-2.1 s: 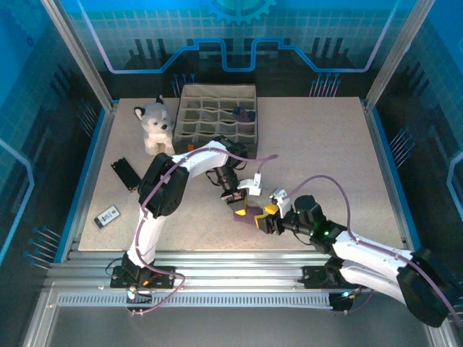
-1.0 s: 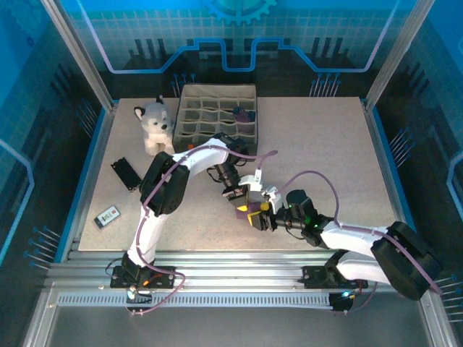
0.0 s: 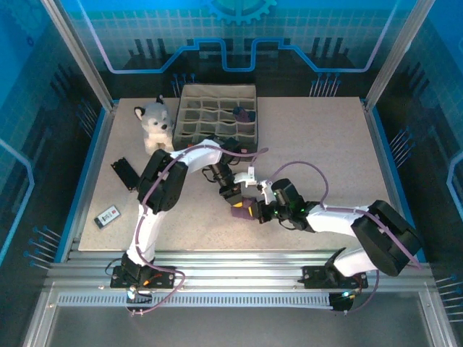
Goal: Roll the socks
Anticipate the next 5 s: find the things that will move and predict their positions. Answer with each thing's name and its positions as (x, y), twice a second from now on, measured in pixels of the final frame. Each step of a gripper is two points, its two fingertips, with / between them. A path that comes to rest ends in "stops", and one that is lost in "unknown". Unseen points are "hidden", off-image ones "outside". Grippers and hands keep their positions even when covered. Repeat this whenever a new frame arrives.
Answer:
robot's left gripper: (240, 205)/(240, 207) (236, 199)/(235, 205) (238, 196)/(239, 203) (246, 194)/(247, 202) (250, 196)/(251, 201) (249, 194)/(250, 196) (248, 195)/(250, 196) (249, 197)/(251, 198) (249, 197)/(251, 199) (248, 193)/(250, 197) (234, 171)/(251, 185)
robot's right gripper: (252, 209)/(253, 209) (252, 208)/(253, 208) (253, 208)/(254, 208) (254, 208)/(254, 208) (257, 208)/(262, 208) (268, 202)/(277, 203) (266, 208)/(277, 214) (265, 201)/(277, 204) (261, 197)/(271, 200) (258, 197)/(267, 199) (257, 201)/(266, 203)

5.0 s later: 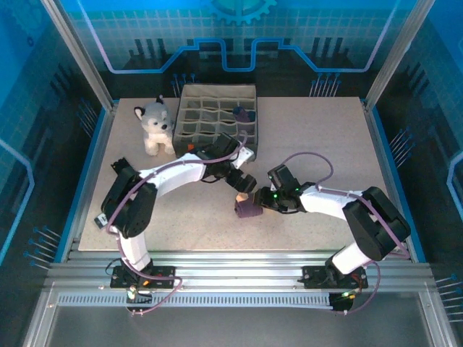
purple and orange socks: (250, 205) (249, 205) (249, 205) (248, 205) (246, 202) (244, 199) (244, 198) (242, 200) (240, 200) (241, 200) (238, 191)
robot's left gripper: (234, 172)/(251, 185) (207, 181)/(230, 182) (221, 221)/(239, 215) (236, 222)/(250, 213) (241, 211)/(246, 206) (237, 203)/(239, 201) (237, 199)/(239, 198) (233, 202)/(235, 202) (228, 202)/(237, 201) (232, 203)/(237, 201) (233, 192)/(234, 192)
robot's right gripper: (257, 201)/(266, 203) (257, 202)/(267, 204) (256, 204)/(266, 206) (256, 204)/(266, 207) (258, 207)/(268, 209) (257, 205)/(270, 208) (251, 193)/(263, 194) (249, 200)/(258, 200) (247, 202)/(253, 202) (247, 202)/(251, 203) (256, 193)/(266, 195)

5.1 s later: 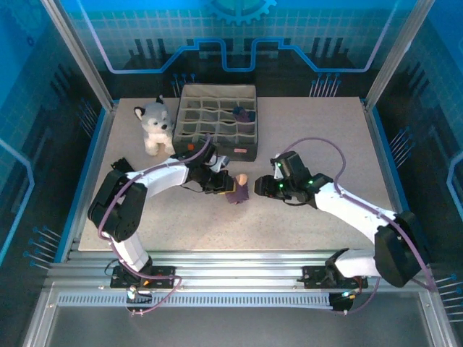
purple and orange socks: (237, 189) (238, 191) (234, 190) (225, 162) (226, 125) (237, 114) (249, 119) (249, 123) (246, 125) (246, 127) (246, 130)
robot's left gripper: (231, 191)/(233, 190) (231, 191)/(233, 191) (230, 194)/(231, 194) (218, 165)/(219, 165) (213, 116)/(215, 117) (232, 119)/(234, 120) (244, 119)/(246, 119) (245, 120)/(247, 121) (238, 126)/(240, 126) (237, 127)/(239, 128) (240, 129)/(241, 131)
robot's right gripper: (256, 188)/(266, 190) (248, 192)/(257, 194) (246, 195)/(255, 197) (242, 165)/(253, 166) (239, 119)/(250, 120) (250, 139)/(260, 140) (256, 139)/(259, 140) stops

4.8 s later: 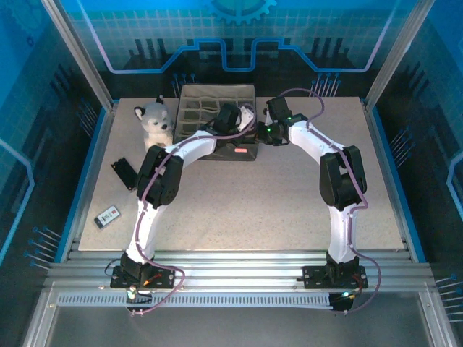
robot's left gripper: (239, 129)/(240, 130) (237, 131)/(244, 138) (236, 127)/(245, 135) (245, 115)/(249, 118) (244, 134)/(245, 135) (242, 129)/(247, 132) (238, 112)/(244, 115) (229, 122)/(237, 124) (237, 131)/(237, 131) (243, 134)/(243, 134) (234, 132)/(243, 135)

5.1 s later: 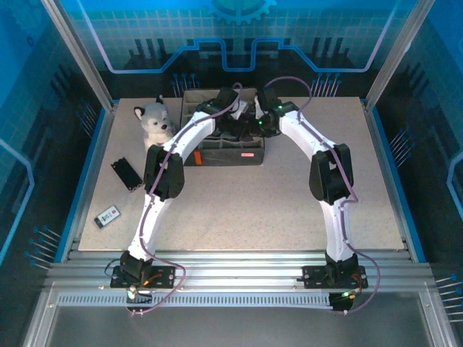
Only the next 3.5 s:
robot's left gripper: (233, 128)/(243, 132) (223, 101)/(238, 109) (163, 152)/(189, 158) (157, 164)/(182, 170) (156, 161)/(181, 166) (151, 161)/(176, 162) (148, 161)/(173, 160) (149, 161)/(173, 160)
robot's right gripper: (251, 133)/(251, 133) (257, 110)/(270, 110) (288, 165)/(314, 160) (296, 169)/(321, 165) (298, 165)/(323, 162) (299, 162)/(324, 158) stops

